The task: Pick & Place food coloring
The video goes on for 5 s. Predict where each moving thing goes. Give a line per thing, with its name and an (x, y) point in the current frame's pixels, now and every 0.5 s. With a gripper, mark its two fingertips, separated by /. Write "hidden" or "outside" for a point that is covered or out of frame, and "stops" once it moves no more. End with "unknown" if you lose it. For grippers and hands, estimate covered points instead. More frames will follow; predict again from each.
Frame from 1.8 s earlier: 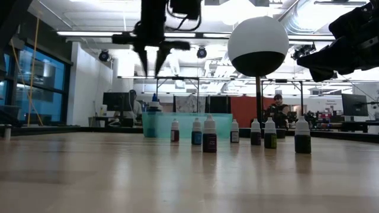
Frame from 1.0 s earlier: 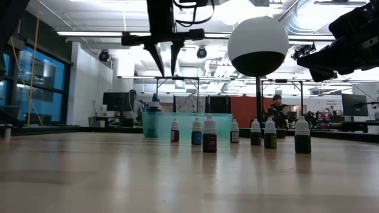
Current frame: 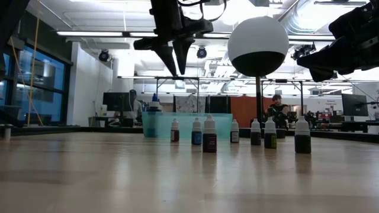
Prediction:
robot's left gripper: (175, 76)/(182, 75) (188, 73)/(194, 71) (174, 81)/(177, 79) (182, 90)/(183, 90) (175, 108)/(176, 106) (174, 120)/(173, 119) (177, 123)/(177, 123) (174, 131)/(174, 132) stops

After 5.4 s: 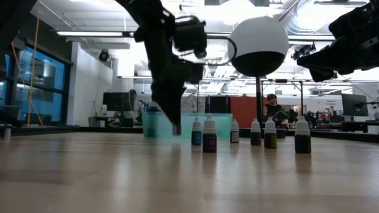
red food coloring bottle: (176, 124) (195, 73) (187, 72) (185, 98) (188, 114) (189, 119) (190, 124) (190, 126) stops
robot's left gripper: (177, 125)/(178, 125) (194, 77)/(197, 75) (187, 75)/(189, 73) (184, 101)/(187, 100) (191, 115)/(194, 115) (189, 115)/(192, 115) (188, 123)/(191, 123) (191, 123)/(194, 122) (190, 123)/(194, 122) (190, 123)/(197, 122) (193, 112)/(199, 111)

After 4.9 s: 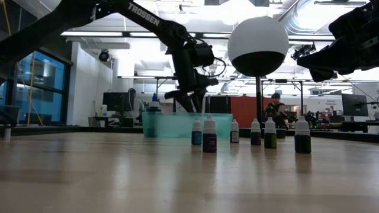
robot's left gripper: (193, 116)/(199, 115) (185, 93)/(189, 91) (195, 74)/(197, 70) (201, 93)/(203, 89) (191, 119)/(193, 118) (191, 118)/(193, 119) (193, 118)/(196, 118) (194, 129)/(197, 129) stops

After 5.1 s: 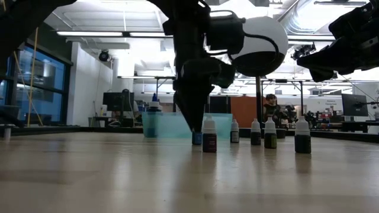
blue food coloring bottle: (197, 132) (197, 132) (196, 130) (197, 120) (197, 79) (192, 78) (191, 92) (191, 108) (192, 124) (194, 126) (194, 128)
robot's left gripper: (194, 133)/(196, 132) (193, 137)/(195, 137) (196, 137)/(198, 137) (199, 127)/(201, 126) (194, 80)/(196, 80) (191, 82)/(194, 82) (185, 105)/(187, 105) (183, 113)/(186, 114) (191, 121)/(193, 121) stops

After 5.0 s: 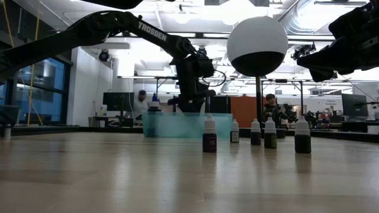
robot's left gripper: (192, 122)/(196, 122) (191, 122)/(196, 122) (191, 122)/(196, 121) (194, 116)/(198, 115) (194, 97)/(201, 95) (190, 43)/(194, 34) (201, 22)/(207, 10) (191, 52)/(205, 41) (195, 96)/(202, 90) (199, 101)/(198, 94) (205, 120)/(201, 115)

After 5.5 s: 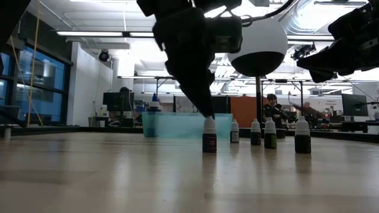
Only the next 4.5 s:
pink food coloring bottle: (210, 134) (210, 134) (210, 134) (210, 133) (209, 125) (203, 55) (193, 44) (176, 82) (177, 105) (177, 120)
robot's left gripper: (210, 122)/(208, 118) (208, 134)/(206, 133) (210, 133)/(208, 132) (210, 133)/(209, 132) (209, 130)/(209, 129) (201, 53)/(201, 52) (193, 41)/(195, 40) (176, 82)/(178, 82) (175, 105)/(177, 104) (178, 113)/(180, 112)

